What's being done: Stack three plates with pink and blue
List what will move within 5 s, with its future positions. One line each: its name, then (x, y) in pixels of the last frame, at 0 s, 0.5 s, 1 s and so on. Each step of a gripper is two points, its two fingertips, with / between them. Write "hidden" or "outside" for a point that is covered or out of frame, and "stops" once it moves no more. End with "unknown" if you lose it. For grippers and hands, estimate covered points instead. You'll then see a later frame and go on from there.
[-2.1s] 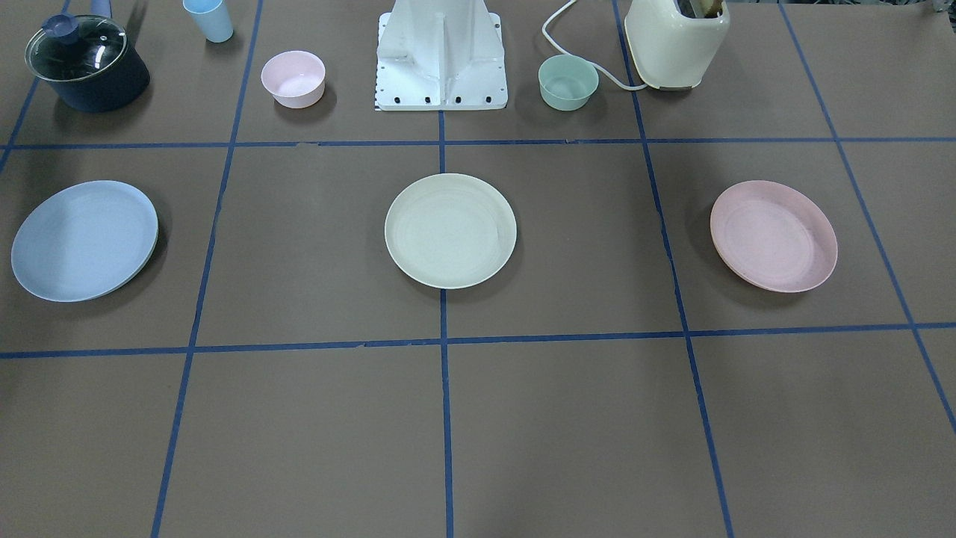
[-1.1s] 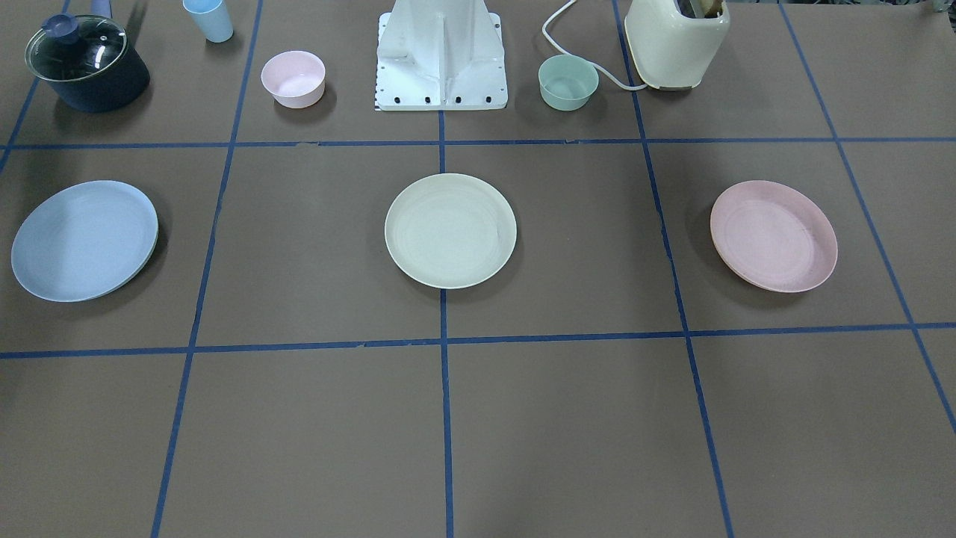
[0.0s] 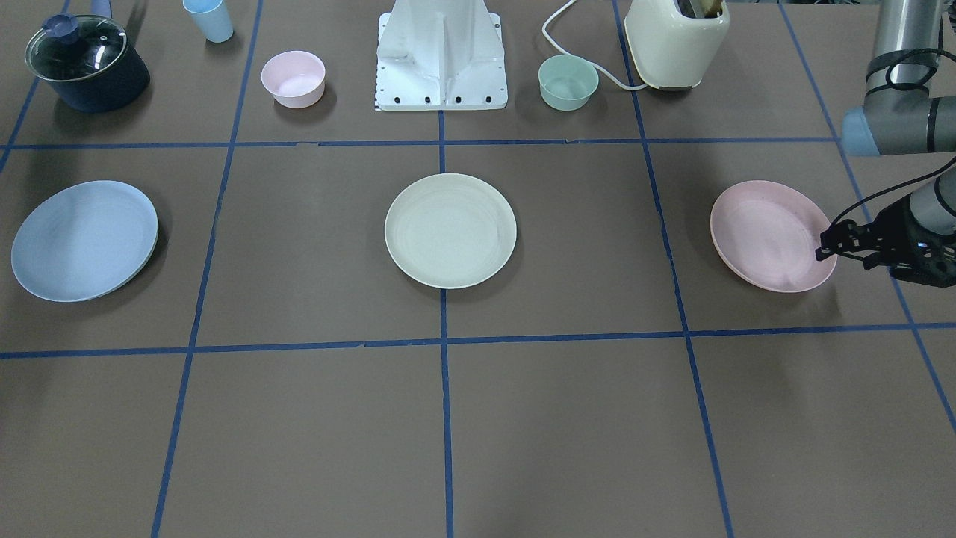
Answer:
pink plate: (774, 236) (755, 239) (735, 243) (650, 233) (541, 219) (453, 210) (450, 221) stops
robot's left gripper: (863, 263)/(817, 255) (843, 266)/(811, 259) (807, 255)/(803, 254) (699, 229)/(697, 229) (547, 209)/(544, 208) (516, 209)/(513, 208) (532, 224)/(501, 215) (552, 232)/(506, 219) stops
robot's right gripper: outside outside outside outside (46, 246)/outside (55, 244)/(4, 253) (58, 243)/(6, 252) (58, 231)/(8, 240) (46, 235)/outside (40, 240)/(7, 245) (39, 241)/(33, 242)

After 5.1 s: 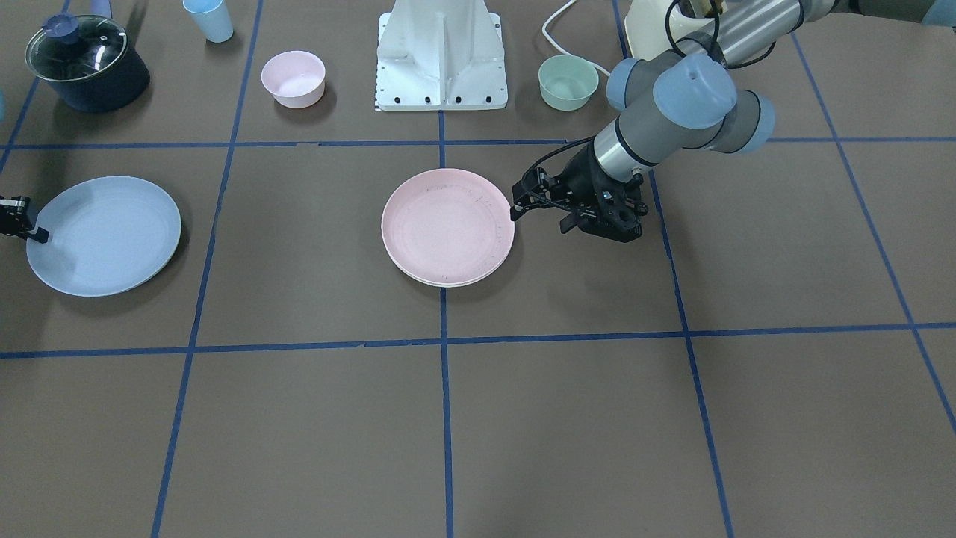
blue plate: (103, 236) (212, 227) (321, 219) (431, 210) (447, 220) stops
robot's left gripper: (558, 229)/(513, 217) (581, 232)/(536, 219) (638, 242)/(592, 225) (645, 242)/(598, 225) (644, 240)/(598, 223) (647, 240)/(601, 224) (739, 257)/(691, 236) (906, 265)/(849, 242) outside outside outside
robot's right gripper: (44, 240)/(39, 241) (125, 241)/(123, 242) (295, 222)/(293, 222) (380, 203)/(377, 204) (390, 202)/(384, 203) (386, 208)/(351, 209) (234, 247)/(191, 247) (56, 252)/outside outside outside outside

